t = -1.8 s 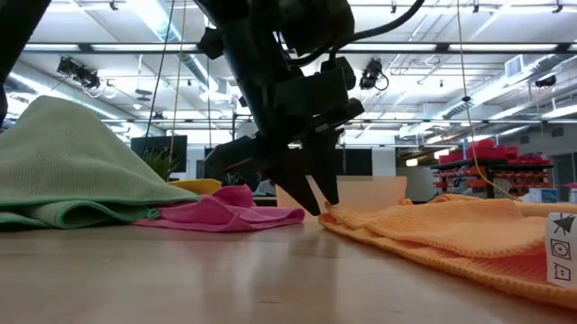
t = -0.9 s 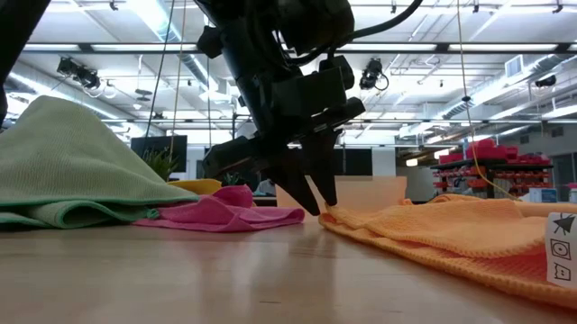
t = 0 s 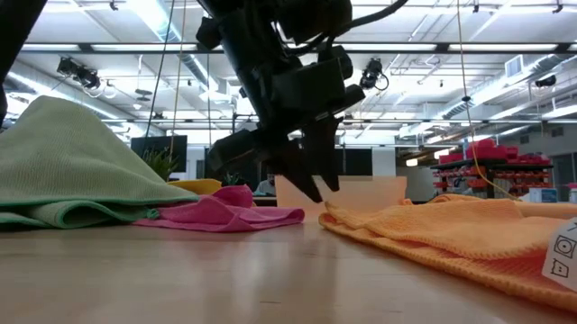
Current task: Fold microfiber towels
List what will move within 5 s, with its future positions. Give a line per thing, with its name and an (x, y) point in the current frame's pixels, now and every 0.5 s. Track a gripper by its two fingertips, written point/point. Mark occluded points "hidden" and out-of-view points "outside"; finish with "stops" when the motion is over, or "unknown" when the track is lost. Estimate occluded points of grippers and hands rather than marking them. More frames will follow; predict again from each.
orange microfiber towel with white tag: (482, 241) (482, 241) (482, 241) (482, 241) (482, 240) (481, 240) (487, 221) (494, 200) (488, 216) (478, 249) (479, 250)
robot's left gripper: (336, 190)/(319, 201) (343, 194)/(330, 203) (333, 215)/(328, 218) (333, 200)/(333, 201) (334, 189)/(333, 189) (333, 189)/(332, 190) (333, 190)/(332, 190) (334, 154)/(334, 154) (314, 161)/(314, 161) (323, 155)/(311, 164) (362, 161)/(356, 164)

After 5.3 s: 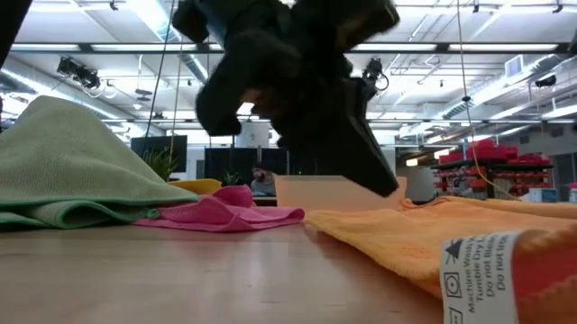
orange microfiber towel with white tag: (480, 250) (485, 247) (492, 243) (496, 247) (500, 251) (502, 254) (496, 254) (496, 249) stops
robot's left gripper: (395, 189)/(394, 190) (401, 238)/(402, 238) (435, 115)/(441, 111) (433, 151)/(419, 164) (427, 261)/(398, 308) (415, 293)/outside (403, 290)/(378, 315) (442, 222)/(424, 237) (395, 189)/(398, 192) (403, 170)/(410, 169) (405, 197)/(413, 197)

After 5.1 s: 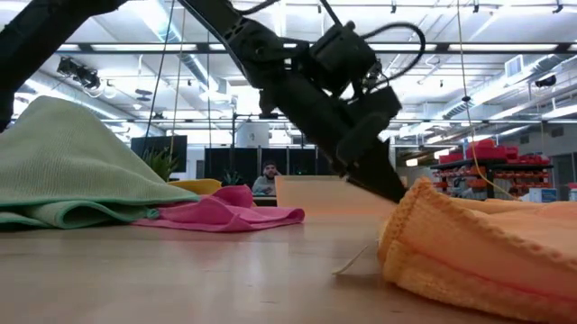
orange microfiber towel with white tag: (491, 249) (491, 249) (491, 249) (491, 244) (491, 242) (491, 241) (491, 241) (491, 241) (491, 240) (491, 218) (488, 245)
robot's left gripper: (407, 203)/(414, 202) (409, 214)/(414, 213) (413, 210)/(413, 210) (418, 189)/(419, 189) (409, 192)/(410, 192) (407, 188)/(413, 190) (414, 149)/(419, 133) (466, 183)/(468, 177) (431, 282)/(432, 281) (420, 293)/(420, 292) (413, 299)/(414, 298)
robot's right gripper: outside outside outside outside outside outside outside outside outside outside (561, 206)/(554, 205)

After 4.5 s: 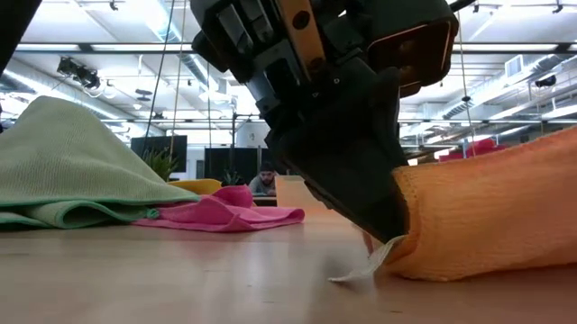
orange microfiber towel with white tag: (491, 218) (488, 245) (487, 250) (487, 250) (487, 250) (481, 250) (482, 253) (482, 256) (482, 256) (482, 256) (474, 254)
robot's left gripper: (420, 293)/(420, 292) (413, 299)/(414, 298) (412, 303)/(413, 303) (420, 300)/(420, 299) (426, 299)/(427, 298) (443, 105)/(440, 69) (424, 101)/(368, 78) (421, 295)/outside (413, 295)/outside (390, 307)/(383, 319) (383, 315)/(381, 317)
robot's right gripper: outside (561, 206)/(554, 205) (545, 233)/(544, 233) (552, 214)/(551, 214) (554, 186)/(554, 186) outside outside outside outside outside outside

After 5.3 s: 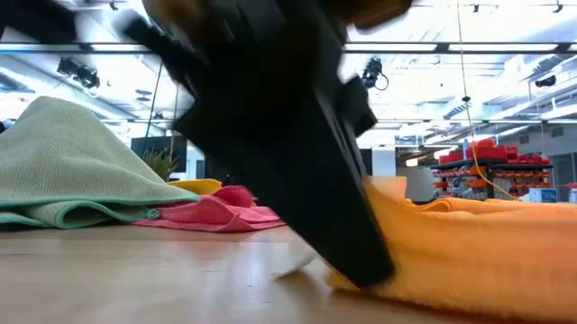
orange microfiber towel with white tag: (469, 254) (462, 244) (455, 234) (452, 234) (451, 238) (450, 238) (449, 238) (447, 237) (441, 234) (441, 234) (447, 235)
robot's left gripper: (364, 278)/(362, 279) outside (351, 194)/(352, 193) (328, 186)/(332, 183) (376, 176)/(378, 172) (387, 193)/(390, 189) (385, 218)/(389, 217) (383, 215)/(384, 215) (358, 195)/(360, 195) (360, 175)/(361, 171) (357, 252)/(357, 252)
robot's right gripper: outside outside outside outside/(568, 167) outside outside outside outside outside (542, 195)/(542, 195) (545, 223)/(545, 223)

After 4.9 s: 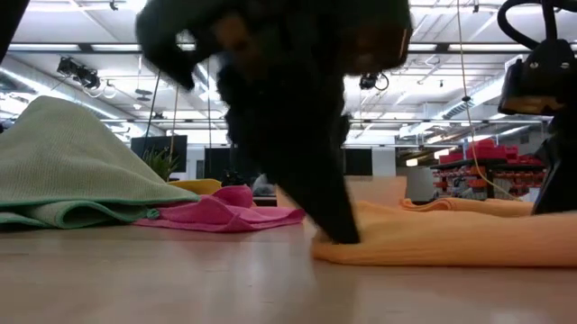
orange microfiber towel with white tag: (447, 236) (447, 234) (448, 234) (451, 234) (453, 231) (461, 112) (456, 132) (456, 148) (456, 164) (456, 176) (458, 176)
robot's left gripper: (354, 246)/(353, 246) (363, 117)/(359, 107) (363, 209)/(336, 226) (353, 253)/(333, 275) (356, 234)/(355, 235) (409, 58)/(409, 57) (419, 97)/(420, 97) (403, 115)/(404, 115) (396, 120)/(397, 120) (431, 154)/(431, 154) (438, 155)/(439, 155)
robot's right gripper: (544, 228)/(544, 228) outside/(575, 126) outside outside outside (513, 74)/(513, 74) (492, 88)/(492, 88) (496, 125)/(495, 124) (474, 124)/(473, 124) (511, 155)/(511, 155) (529, 142)/(528, 142)

